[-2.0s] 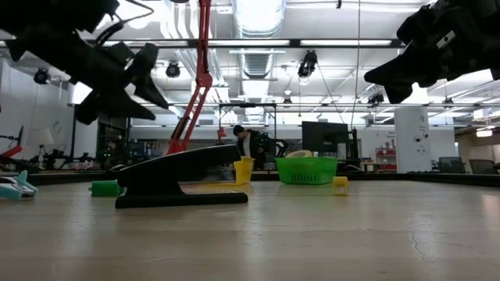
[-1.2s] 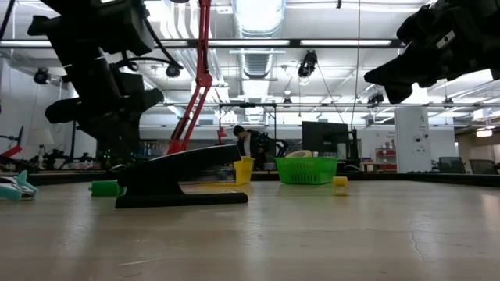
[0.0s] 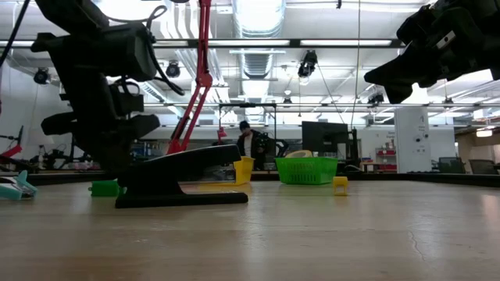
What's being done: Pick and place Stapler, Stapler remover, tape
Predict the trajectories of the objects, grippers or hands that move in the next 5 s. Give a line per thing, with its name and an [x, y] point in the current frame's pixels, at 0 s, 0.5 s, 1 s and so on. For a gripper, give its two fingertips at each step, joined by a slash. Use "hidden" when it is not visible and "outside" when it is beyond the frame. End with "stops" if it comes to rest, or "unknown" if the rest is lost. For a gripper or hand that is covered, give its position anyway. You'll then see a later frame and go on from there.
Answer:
small white stapler: hidden hidden [152, 157] [178, 145] [211, 138] [220, 144] hidden hidden hidden hidden hidden
robot's left gripper: [118, 168]/[127, 169] [125, 169]/[125, 169] [147, 155]/[147, 155] [180, 116]/[180, 116] [212, 123]/[212, 123] [217, 144]/[217, 143] [218, 141]/[224, 140] [229, 124]/[239, 118] [187, 109]/[191, 100] [119, 122]/[117, 115] [67, 130]/[57, 126]

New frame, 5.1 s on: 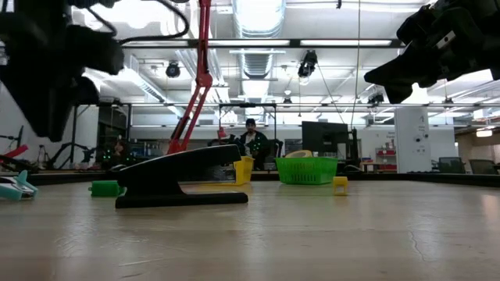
teal stapler: [14, 188] [14, 188] [14, 188] [17, 188] [21, 187] [25, 187] [44, 187] [103, 163] [171, 133] [212, 116] hidden
small green block: [106, 188] [106, 188] [106, 188] [106, 188] [106, 188] [106, 188] [106, 188] [111, 188] [116, 188] stops
robot's left gripper: [57, 136]/[47, 132] [34, 162]/[26, 161] [31, 169]/[25, 168] [32, 168]/[29, 168] [40, 168]/[38, 167] [42, 180]/[38, 179] [41, 179]/[40, 179] [151, 107]/[151, 107] [180, 71]/[180, 71] [212, 128]/[213, 128] [220, 131]/[222, 131]

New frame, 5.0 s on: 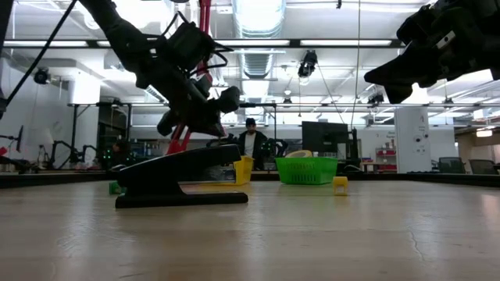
robot's left gripper: [220, 131]/[222, 131] [252, 94]/[254, 93] outside outside outside outside outside stops
robot's right gripper: [365, 79]/[365, 80] [365, 79]/[365, 79] [365, 79]/[365, 79] [369, 60]/[369, 60] [447, 20]/[446, 21] outside outside outside outside outside outside

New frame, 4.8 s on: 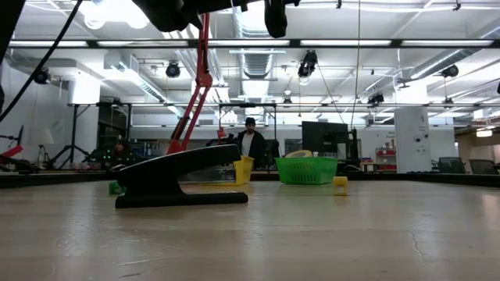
small dark stapler: hidden hidden hidden hidden hidden [492, 117] [464, 69] [451, 54] [442, 45] [432, 36] [429, 32]
robot's left gripper: outside outside outside outside outside outside outside outside outside [444, 1]/outside [443, 1]/outside
robot's right gripper: outside outside outside outside outside outside [486, 73]/[486, 73] [469, 61]/[469, 61] [460, 57]/[459, 57] [449, 45]/[449, 45] [445, 31]/[445, 31]

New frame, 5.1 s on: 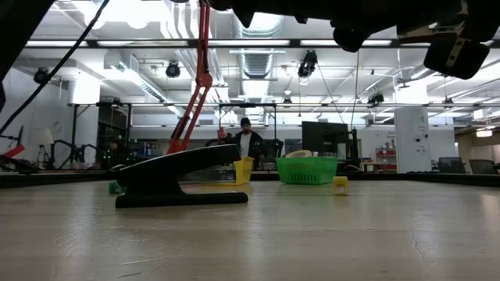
small dark stapler: [429, 32] [428, 30] [384, 76] [309, 106] [258, 99] [241, 124] [228, 141] hidden hidden hidden hidden
robot's left gripper: [443, 2]/outside outside [405, 50]/[405, 50] [324, 99]/[324, 99] [271, 89]/[271, 89] [242, 123]/[243, 123] [239, 130]/[240, 130] [248, 124]/[252, 124] [266, 61]/[272, 49] [201, 104]/[209, 97] [203, 148]/[211, 149]
robot's right gripper: [445, 31]/[445, 31] [440, 27]/[440, 27] [449, 59]/[443, 72] [441, 104]/[434, 119] [425, 100]/[419, 114] [404, 97]/[401, 108] [397, 101]/[394, 110] [397, 108]/[394, 117] [403, 112]/[399, 118] stops

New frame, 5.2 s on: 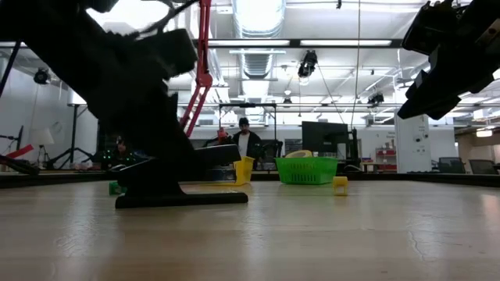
large black stapler: [178, 178] [178, 178] [164, 128] [31, 56] hidden hidden hidden hidden hidden hidden hidden
robot's left gripper: [201, 165]/[209, 169] [207, 163]/[211, 164] [203, 120]/[204, 110] [52, 47]/[31, 15] outside outside outside outside [94, 61]/[104, 40] [116, 140]/[136, 137] [122, 174]/[144, 169]
robot's right gripper: [404, 113]/[401, 117] [404, 113]/[401, 117] [408, 123]/[405, 126] [408, 125]/[405, 129] [396, 105]/[393, 109] [395, 105]/[393, 109] [396, 105]/[393, 109] [396, 105]/[393, 109] [393, 100]/[390, 104] [394, 102]/[392, 106] [395, 106]/[393, 109]

